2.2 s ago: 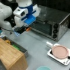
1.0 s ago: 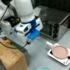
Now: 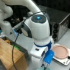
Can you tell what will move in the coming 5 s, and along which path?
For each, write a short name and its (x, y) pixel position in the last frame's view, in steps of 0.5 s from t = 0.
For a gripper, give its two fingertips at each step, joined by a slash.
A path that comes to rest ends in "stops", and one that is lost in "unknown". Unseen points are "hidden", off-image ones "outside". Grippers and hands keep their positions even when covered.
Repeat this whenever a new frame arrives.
gripper: (43, 66)/(49, 56) outside/(51, 64) outside/(49, 67) outside/(48, 68) outside/(48, 68) outside/(46, 69) outside/(46, 69) outside outside outside outside

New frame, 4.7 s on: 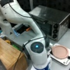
orange toy carrot: hidden hidden hidden hidden hidden hidden hidden (62, 48) (62, 49) (62, 51) (62, 52)
gripper: outside outside outside outside outside/(46, 69) (48, 66)/(51, 62) (56, 55)/(58, 52) (61, 47)/(63, 45) (61, 48)/(63, 46) (60, 50)/(62, 47) (59, 52)/(62, 48)

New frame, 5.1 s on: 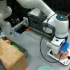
gripper: (59, 52)/(62, 48) (58, 53)/(63, 47) (56, 49)/(61, 43) (54, 44)/(59, 38) (42, 41)/(47, 35) (25, 39)/(31, 34) (19, 41)/(26, 35) (17, 42)/(24, 37) (16, 45)/(23, 39) (17, 46)/(23, 41) (17, 46)/(24, 41)

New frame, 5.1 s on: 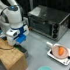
grey drawer: (10, 52) (12, 49) (15, 47) (16, 46) (17, 46) stops
yellow toy bell pepper: (8, 42) (9, 42) (10, 40) (12, 39) (14, 39) stops
green toy cucumber: (16, 48) (17, 46) (19, 44) (21, 43) (22, 43) stops
gripper: (18, 46)/(24, 41) (19, 43)/(26, 39) (21, 42)/(28, 37) (23, 40)/(30, 36) (24, 40)/(31, 36) (24, 41)/(31, 37) (24, 41)/(30, 37) (24, 42)/(30, 37) (25, 41)/(31, 36) (26, 41)/(31, 36) (26, 40)/(31, 35)

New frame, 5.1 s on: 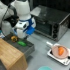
gripper: (26, 39)/(32, 34) (31, 37)/(36, 31) (39, 39)/(44, 34) (47, 42)/(52, 36) (49, 44)/(56, 39) (53, 49)/(60, 44) (54, 50)/(61, 44) (55, 50)/(62, 45) (56, 52)/(63, 47) (56, 53)/(63, 48) (56, 54)/(63, 49)

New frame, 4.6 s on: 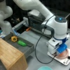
orange toy carrot: (61, 51) (61, 51) (61, 51) (61, 52) (61, 51) (60, 50) (58, 48) (56, 46) (53, 44) (51, 42) (48, 42)
gripper: (56, 53)/(63, 48) (56, 54)/(63, 49) (57, 53)/(63, 49) (58, 52)/(61, 50) (58, 52)/(61, 50) (58, 50)/(61, 47) (56, 49)/(59, 46) (54, 47)/(56, 44) (52, 45)/(53, 42) (50, 45)/(49, 42) (47, 44)/(45, 41)

